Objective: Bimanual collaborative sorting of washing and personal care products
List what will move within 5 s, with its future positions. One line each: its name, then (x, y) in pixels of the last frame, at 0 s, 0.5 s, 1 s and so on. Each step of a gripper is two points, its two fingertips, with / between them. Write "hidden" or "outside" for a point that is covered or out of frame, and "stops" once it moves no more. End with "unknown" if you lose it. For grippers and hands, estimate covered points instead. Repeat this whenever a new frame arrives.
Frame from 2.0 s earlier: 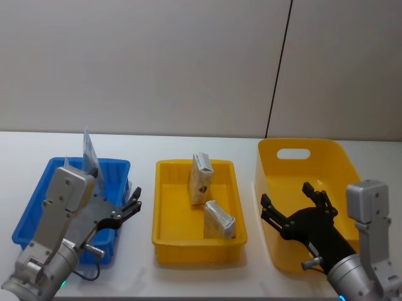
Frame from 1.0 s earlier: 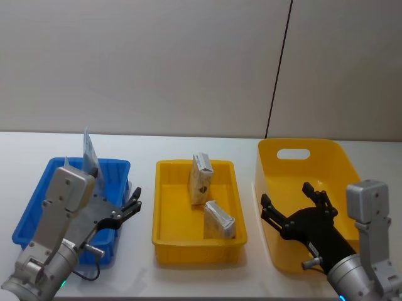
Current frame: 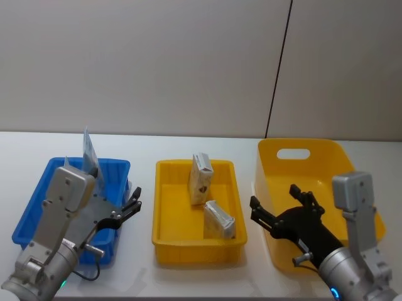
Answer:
white soap box: (219, 224) (219, 224) (219, 224) (219, 224) (217, 223) (214, 222) (217, 213) (227, 190) (243, 167) (276, 158) (295, 174)
robot's right gripper: (252, 199)/(290, 187) (232, 212)/(267, 200) (213, 224)/(246, 212) (205, 228)/(237, 216) (206, 226)/(229, 217) (213, 223)/(222, 219) (219, 216)/(224, 213) (224, 194)/(229, 192) (247, 164)/(253, 161) (292, 153)/(298, 151) (312, 167)/(317, 166)

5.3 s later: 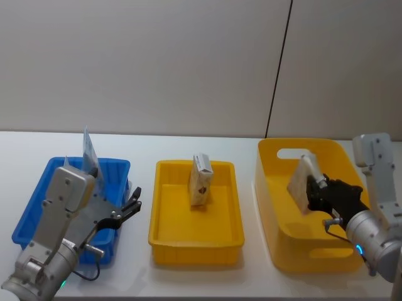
white soap box: (306, 183) (299, 195) (292, 206) (288, 213) stops
robot's left gripper: (97, 171)/(138, 191) (97, 171)/(138, 191) (97, 171)/(138, 191) (96, 171)/(137, 191) (78, 174)/(120, 192) (45, 187)/(90, 200) (37, 197)/(81, 208) (45, 195)/(87, 205) (47, 191)/(88, 200) (50, 192)/(85, 200) (59, 196)/(76, 200)
robot's right gripper: (310, 178)/(320, 177) (300, 183)/(328, 179) (292, 175)/(331, 168) (289, 171)/(329, 163) stops

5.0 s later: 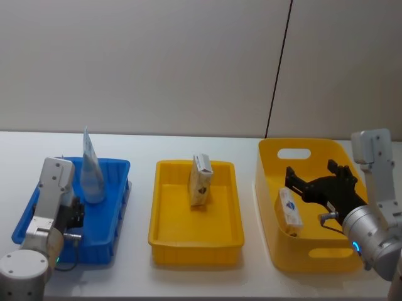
blue and white cosmetic tube: (67, 200) (66, 185) (65, 171) (64, 156) (88, 149) (127, 143) (170, 140) (194, 140) (202, 140) stops
robot's left gripper: (59, 196)/(76, 200) (61, 195)/(75, 198) (61, 171)/(74, 174) (59, 153)/(72, 155) (78, 143)/(91, 147) (124, 137)/(136, 143) (174, 134)/(185, 141) (195, 134)/(206, 142) (201, 135)/(212, 143) stops
robot's right gripper: (288, 169)/(328, 161) (288, 169)/(328, 161) (288, 169)/(328, 161) (288, 169)/(328, 161) (288, 169)/(328, 161) (288, 169)/(328, 161) (288, 169)/(328, 161) (288, 169)/(328, 161) (279, 173)/(317, 163) (253, 183)/(287, 166) (228, 193)/(258, 166)

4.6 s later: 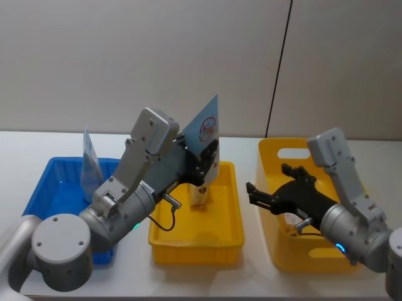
blue and white cosmetic tube: (205, 140) (205, 140) (205, 140) (205, 140) (205, 140) (205, 140) (205, 140) (205, 139) (207, 137) (215, 132) (238, 123)
robot's left gripper: (203, 135)/(214, 143) (204, 135)/(215, 143) (204, 135)/(215, 143) (204, 135)/(215, 143) (204, 135)/(215, 143) (204, 135)/(215, 143) (204, 135)/(215, 143) (204, 135)/(215, 143) (200, 130)/(221, 146) (192, 125)/(228, 153) (192, 125)/(228, 153)
robot's right gripper: (248, 185)/(282, 166) (225, 194)/(254, 166) (218, 199)/(245, 167) (216, 193)/(243, 161) (206, 192)/(231, 158) (200, 185)/(225, 152) (191, 181)/(216, 148) (187, 173)/(204, 151) (188, 167)/(204, 146) (195, 163)/(212, 142) (216, 154)/(235, 136)

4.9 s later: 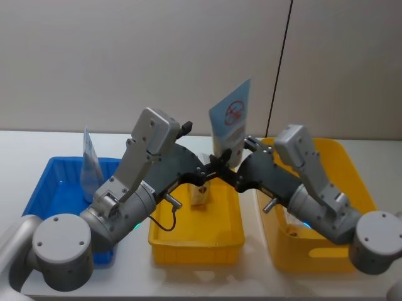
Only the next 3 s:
blue and white cosmetic tube: (229, 125) (271, 117) (315, 113) (345, 124) (331, 161) (308, 196) (304, 204)
robot's right gripper: (211, 156)/(230, 137) (246, 145)/(268, 132) (285, 142)/(309, 135) (315, 154)/(340, 152) (313, 164)/(342, 161) (305, 165)/(343, 160) (308, 164)/(346, 159)

